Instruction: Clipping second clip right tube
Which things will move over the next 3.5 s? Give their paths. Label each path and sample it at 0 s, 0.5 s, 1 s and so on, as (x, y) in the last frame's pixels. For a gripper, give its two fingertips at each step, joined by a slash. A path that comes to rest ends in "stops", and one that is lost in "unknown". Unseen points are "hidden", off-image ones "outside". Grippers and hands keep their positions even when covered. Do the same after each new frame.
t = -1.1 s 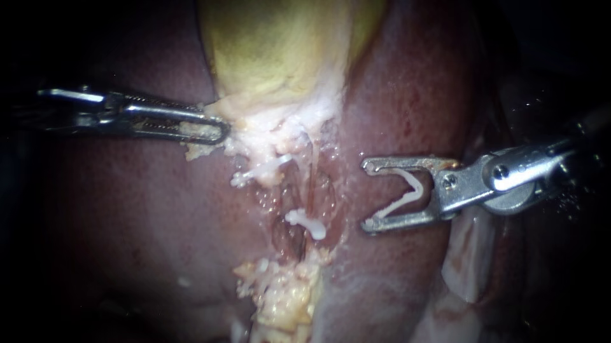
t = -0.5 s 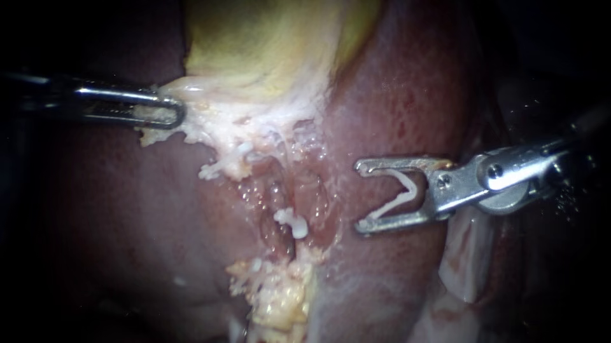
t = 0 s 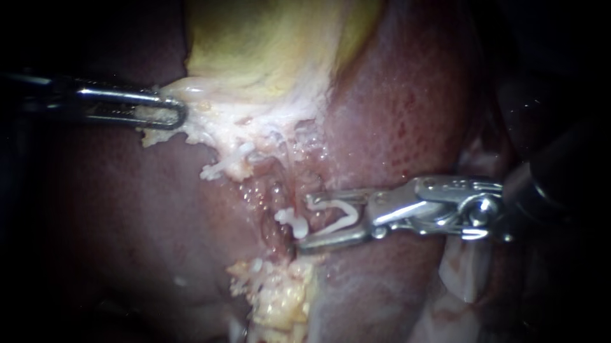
white surgical clip: (333, 218) (309, 210) (302, 208) (301, 210) (300, 217) (298, 225) (295, 230) (294, 232)
white surgical clip: (293, 223) (279, 216) (278, 220) (280, 223) (282, 230) (284, 237) (284, 242) (284, 244)
right gripper: (306, 200)/(295, 248) (285, 193)/(274, 236) (276, 192)/(267, 233) (273, 194)/(267, 235) (271, 201)/(265, 242) (268, 209)/(263, 250) (265, 217)/(262, 258) (264, 223)/(262, 261)

